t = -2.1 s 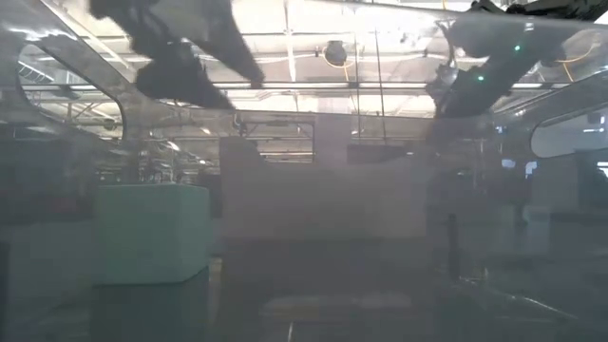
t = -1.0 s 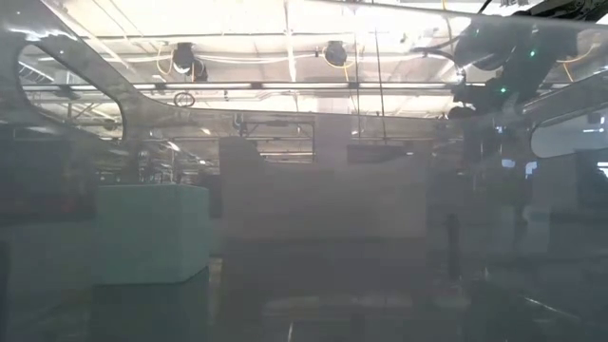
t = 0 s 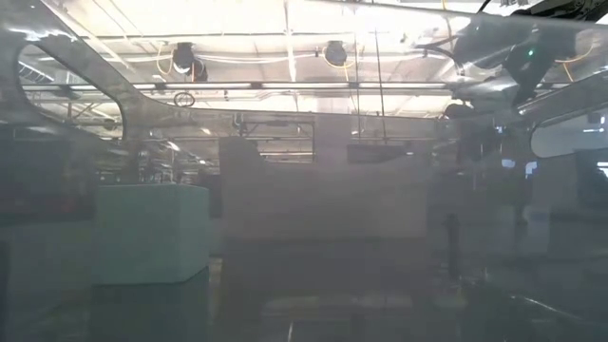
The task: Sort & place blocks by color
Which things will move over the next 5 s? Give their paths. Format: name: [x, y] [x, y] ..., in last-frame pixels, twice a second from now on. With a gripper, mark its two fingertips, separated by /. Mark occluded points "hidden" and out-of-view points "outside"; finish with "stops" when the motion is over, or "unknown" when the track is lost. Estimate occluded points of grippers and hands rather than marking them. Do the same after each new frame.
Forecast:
robot's left gripper: outside outside outside outside outside [113, 47]/[111, 36] outside outside [341, 102]/[348, 96] [320, 145]/[326, 141] [314, 150]/[325, 144]
robot's right gripper: [460, 157]/[474, 156] [460, 157]/[474, 156] [460, 157]/[474, 156] [460, 157]/[474, 156] [460, 157]/[474, 156] [460, 157]/[474, 156] [428, 140]/[442, 145] [399, 88]/[404, 110] [410, 20]/[401, 52] outside/[459, 27] outside/[476, 48]

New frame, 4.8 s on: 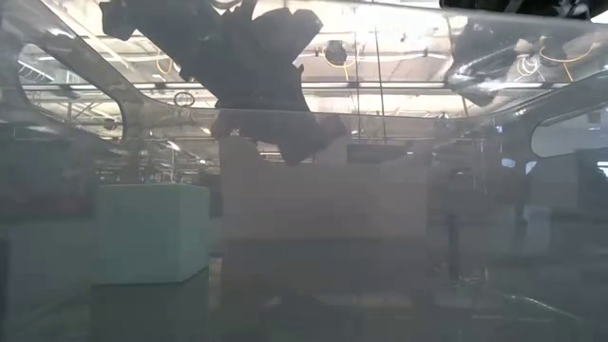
robot's left gripper: [316, 148]/[324, 144] [311, 148]/[330, 136] [310, 86]/[329, 64] [305, 48]/[322, 14] [304, 46]/[321, 9] [297, 37]/outside [288, 22]/outside [278, 16]/outside [280, 17]/outside outside outside
robot's right gripper: outside/[459, 36] outside/[522, 40] outside outside outside outside outside outside outside outside outside

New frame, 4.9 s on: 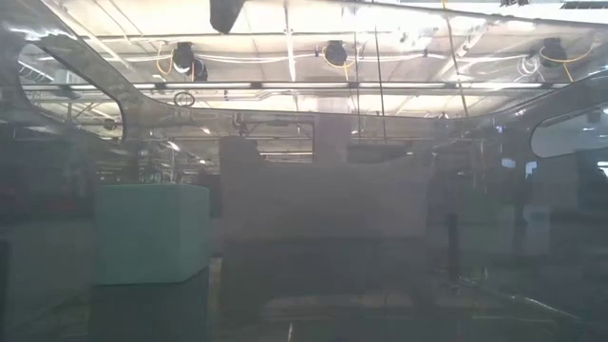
green cube: hidden hidden hidden hidden hidden hidden hidden [363, 30] [257, 213] [231, 258] [231, 258]
robot's left gripper: outside [326, 36]/outside [324, 50]/[343, 14] [326, 54]/[337, 35] [325, 53]/[336, 34] [324, 4]/outside outside [336, 27]/outside outside outside outside
robot's right gripper: outside [349, 34]/[347, 29] [332, 50]/[334, 45] [330, 54]/[332, 48] [363, 79]/[365, 72] [452, 111]/[439, 129] outside outside outside outside outside

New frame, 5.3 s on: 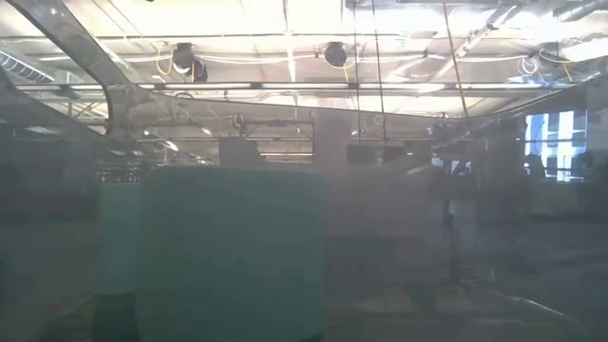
robot's left gripper: outside outside outside outside outside outside outside outside outside outside [348, 1]/outside
robot's right gripper: outside outside [451, 96]/[450, 100] outside outside outside outside outside outside outside outside/[574, 53]

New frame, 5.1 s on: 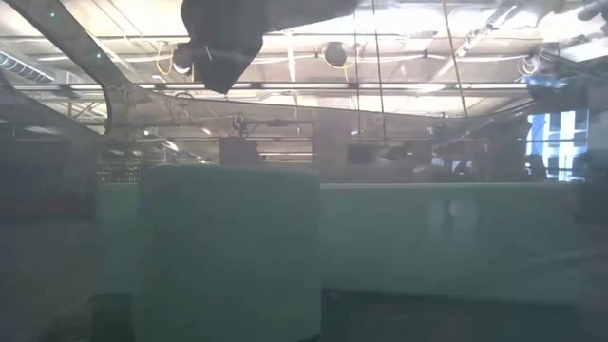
robot's left gripper: [349, 0]/outside outside outside [152, 15]/outside [131, 64]/[105, 32] [124, 78]/[92, 47] [125, 77]/[91, 50] [125, 77]/[91, 50] [124, 75]/[91, 47] [158, 74]/[149, 50] [155, 86]/[162, 70]
robot's right gripper: outside/[575, 60] outside/[593, 114] outside outside outside/[498, 15] [529, 8]/[496, 41] [535, 62]/[503, 85] [529, 58]/[498, 84] [507, 6]/[485, 40] [509, 1]/[486, 36] [483, 16]/[479, 43]

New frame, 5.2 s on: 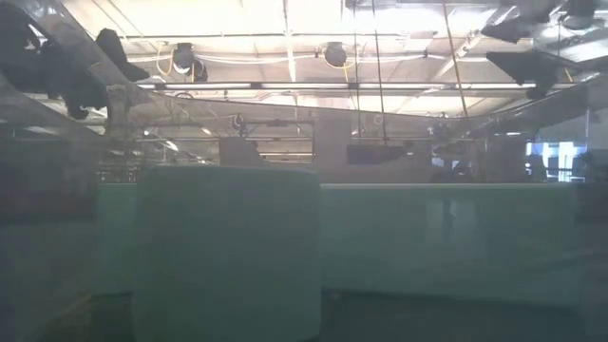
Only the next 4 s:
robot's left gripper: [142, 88]/[152, 74] [107, 87]/[124, 76] [102, 88]/[119, 77] stops
robot's right gripper: [479, 35]/[482, 57] [502, 59]/[518, 73] [533, 63]/[555, 73] stops

